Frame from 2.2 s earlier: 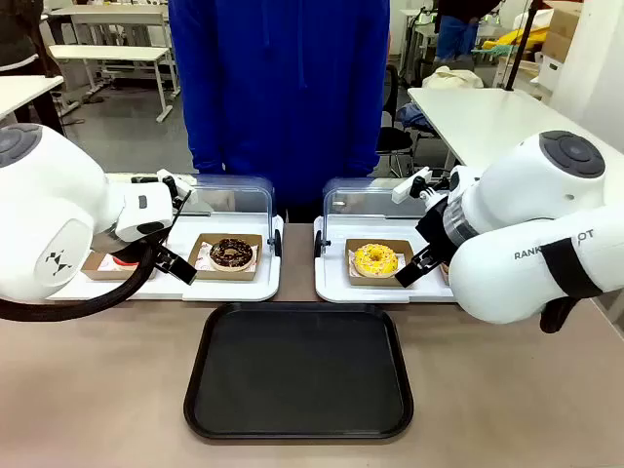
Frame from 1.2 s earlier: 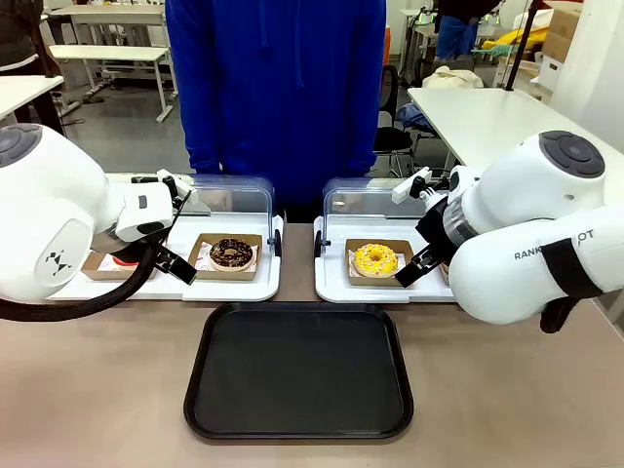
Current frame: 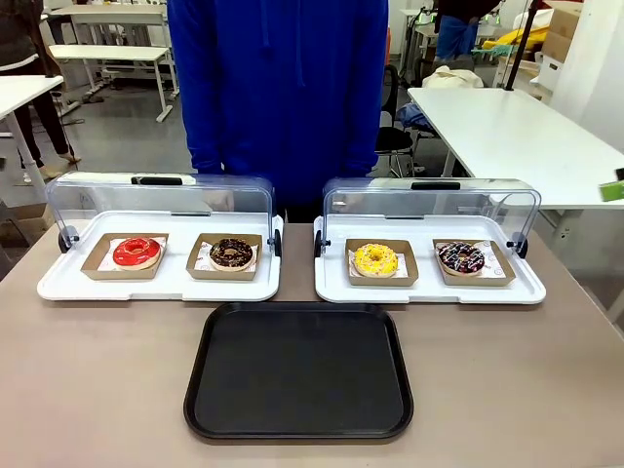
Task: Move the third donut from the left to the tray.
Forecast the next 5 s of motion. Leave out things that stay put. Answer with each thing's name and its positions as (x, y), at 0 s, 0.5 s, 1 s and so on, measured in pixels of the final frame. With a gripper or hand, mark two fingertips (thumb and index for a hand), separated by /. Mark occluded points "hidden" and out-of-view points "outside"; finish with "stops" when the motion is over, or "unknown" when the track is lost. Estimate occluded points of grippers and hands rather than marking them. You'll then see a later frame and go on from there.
robot's left gripper: (2, 183)/(10, 168) outside outside stops
robot's right gripper: (622, 176)/(605, 190) outside outside outside stops

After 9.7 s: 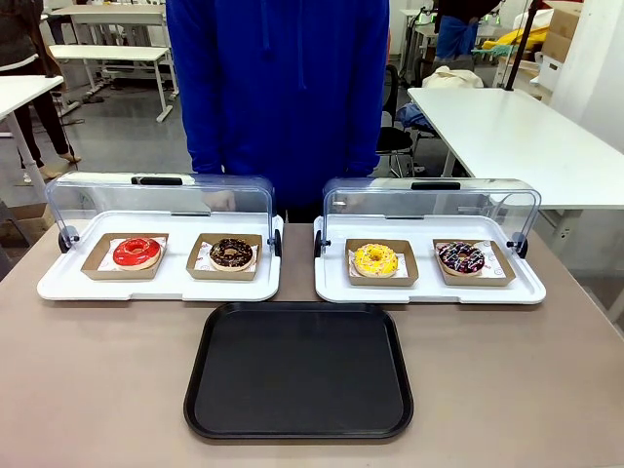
hand on the left: (232, 207)/(225, 213) (233, 207)/(226, 213) (233, 207)/(227, 213) (234, 207)/(227, 213) (233, 207)/(226, 213) (228, 207)/(221, 213) (220, 208)/(212, 214) (216, 208)/(208, 214) (213, 208)/(205, 214) (222, 208)/(214, 214) (231, 207)/(223, 214)
hand on the right: (335, 208)/(342, 214) (336, 208)/(343, 214) (336, 208)/(343, 214) (341, 199)/(348, 208) (366, 156)/(370, 176) (373, 148)/(377, 172) (370, 161)/(375, 185) (368, 164)/(374, 187) stops
robot's right gripper: outside outside outside outside outside outside outside outside outside outside (546, 169)/(537, 201)

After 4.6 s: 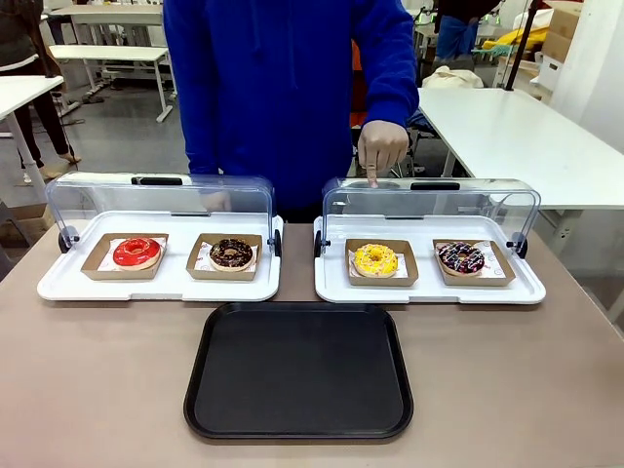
hand on the right: (363, 165)/(373, 187) (366, 163)/(374, 187) (370, 162)/(374, 186) (372, 161)/(374, 187) stops
robot's right gripper: outside (525, 168)/(517, 204) (435, 205)/(433, 249) (417, 232)/(414, 275) (415, 235)/(413, 278) (417, 239)/(415, 280) (411, 241)/(411, 281) (412, 247)/(413, 285) (406, 249)/(407, 286) (406, 251)/(408, 287) (403, 259)/(404, 288)

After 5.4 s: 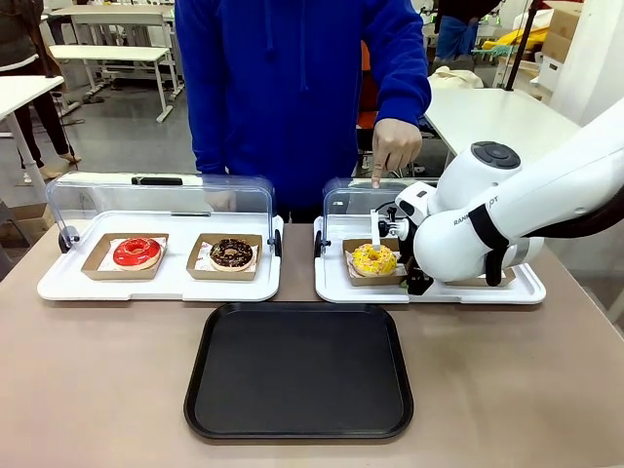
yellow donut in paper box: (377, 261) (377, 254) (377, 252) (377, 250) (379, 232) (376, 242) (357, 255) (323, 291) (301, 324) (295, 338) (296, 342)
hand on the right: (376, 162)/(375, 187) (375, 162)/(375, 187) (371, 161)/(375, 187) (345, 200)/(351, 210) (338, 208)/(345, 214) stops
robot's right gripper: (402, 269)/(403, 284) (401, 275)/(402, 282) (401, 276)/(401, 277) (401, 275)/(401, 275) (405, 252)/(405, 253) (404, 264)/(405, 264) (392, 285)/(392, 285) (353, 324)/(353, 325) (331, 358)/(331, 358) (326, 377)/(326, 378) (326, 373)/(325, 393)

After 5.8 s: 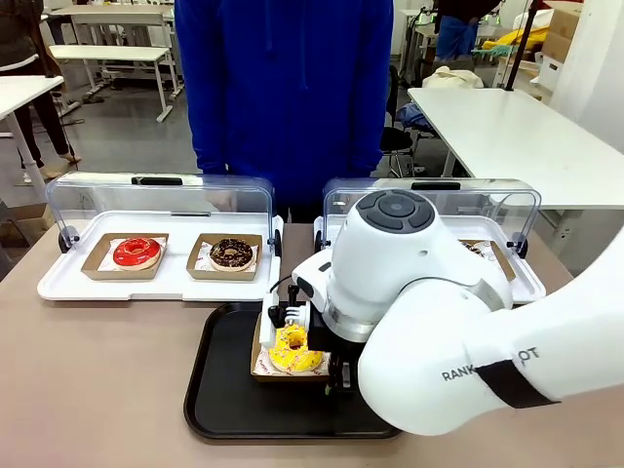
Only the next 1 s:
robot's right gripper: (332, 353)/(331, 391) (341, 317)/(339, 369) (341, 318)/(340, 371)

